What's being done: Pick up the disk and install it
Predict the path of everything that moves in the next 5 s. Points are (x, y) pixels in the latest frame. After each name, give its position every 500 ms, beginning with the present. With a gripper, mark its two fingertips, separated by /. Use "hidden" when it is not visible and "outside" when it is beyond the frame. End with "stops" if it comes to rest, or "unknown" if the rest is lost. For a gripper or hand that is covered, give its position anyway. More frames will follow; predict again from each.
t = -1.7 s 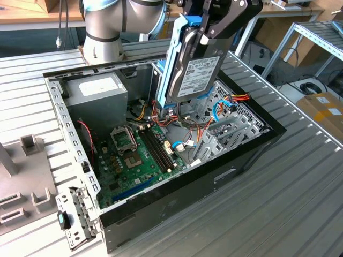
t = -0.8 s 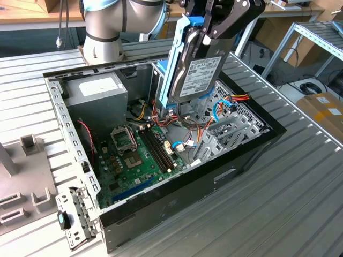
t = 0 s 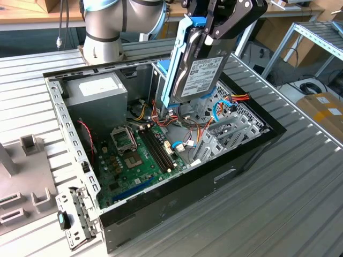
hard disk in blue caddy: (200, 61) (201, 61) (203, 62) (204, 62) (206, 63) (209, 64) (212, 66) (215, 68) (218, 69) (221, 69) (224, 70)
gripper: (193, 47)/(203, 57) (194, 47)/(204, 58) (195, 47)/(205, 58) (197, 47)/(207, 58) (198, 48)/(208, 58) (201, 49)/(211, 59) (205, 52)/(216, 63) (208, 53)/(218, 64) (211, 54)/(221, 65) (214, 55)/(224, 66) (216, 55)/(227, 66)

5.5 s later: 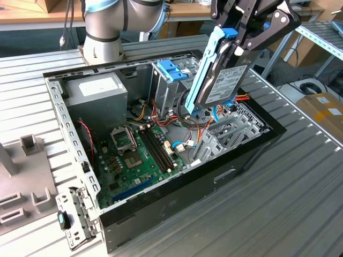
hard disk in blue caddy: (227, 70) (231, 70) (235, 70) (240, 70) (244, 70) (248, 71) (253, 73) (258, 74) (263, 76) (267, 78) (269, 78)
gripper: (219, 55)/(230, 66) (222, 56)/(233, 66) (227, 56)/(238, 66) (233, 56)/(243, 66) (238, 56)/(248, 66) (243, 58)/(253, 68) (248, 60)/(259, 70) (255, 64)/(266, 74) (261, 66)/(272, 76) (263, 65)/(274, 75) (266, 65)/(277, 75)

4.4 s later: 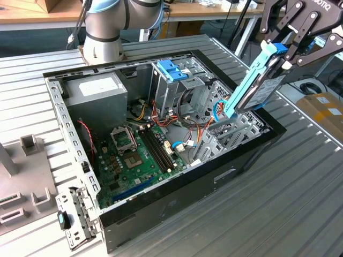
hard disk in blue caddy: (267, 78) (269, 78) (270, 78) (271, 79) (269, 79) (268, 80) (266, 81) (265, 82) (263, 84) (261, 86) (260, 87)
gripper: (262, 65)/(273, 75) (265, 65)/(276, 75) (267, 65)/(278, 75) (267, 65)/(278, 75) (267, 65)/(278, 75) (265, 66)/(276, 76) (262, 68)/(273, 78) (260, 70)/(270, 80) (258, 72)/(268, 82) (256, 73)/(266, 84) (255, 75)/(265, 85)

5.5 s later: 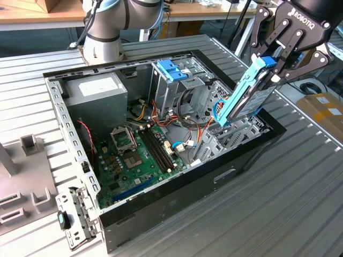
hard disk in blue caddy: (258, 88) (257, 90) (256, 91) (253, 93) (247, 98) (246, 99) (246, 100) (245, 101) stops
gripper: (253, 77)/(263, 87) (252, 78)/(262, 89) (251, 80)/(261, 90) (246, 81)/(256, 91) (241, 88)/(251, 98) (241, 89)/(250, 99) (240, 90)/(249, 100) (239, 92)/(248, 102) (238, 93)/(247, 102) stops

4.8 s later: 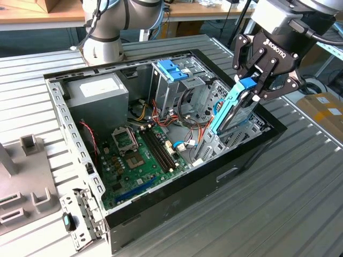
hard disk in blue caddy: (243, 103) (243, 103) (243, 103) (243, 103) (242, 104) (241, 106) (240, 107) (239, 109) (238, 110) (234, 117) (227, 128)
gripper: (237, 94)/(246, 104) (237, 94)/(246, 104) (236, 94)/(245, 104) (236, 95)/(245, 104) (235, 96)/(244, 105) (234, 97)/(243, 107) (233, 99)/(242, 108) (232, 100)/(241, 110) (232, 102)/(241, 111) (232, 101)/(241, 112) (229, 98)/(244, 114)

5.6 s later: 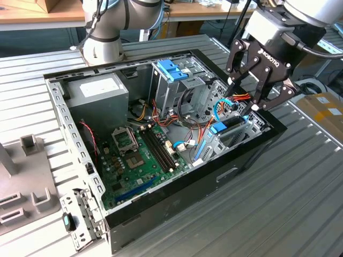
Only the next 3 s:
gripper: (230, 96)/(246, 112) (233, 94)/(244, 105) (236, 98)/(240, 102) (241, 99)/(241, 99) (243, 99)/(243, 99) (245, 97)/(245, 97) (248, 93)/(248, 93)

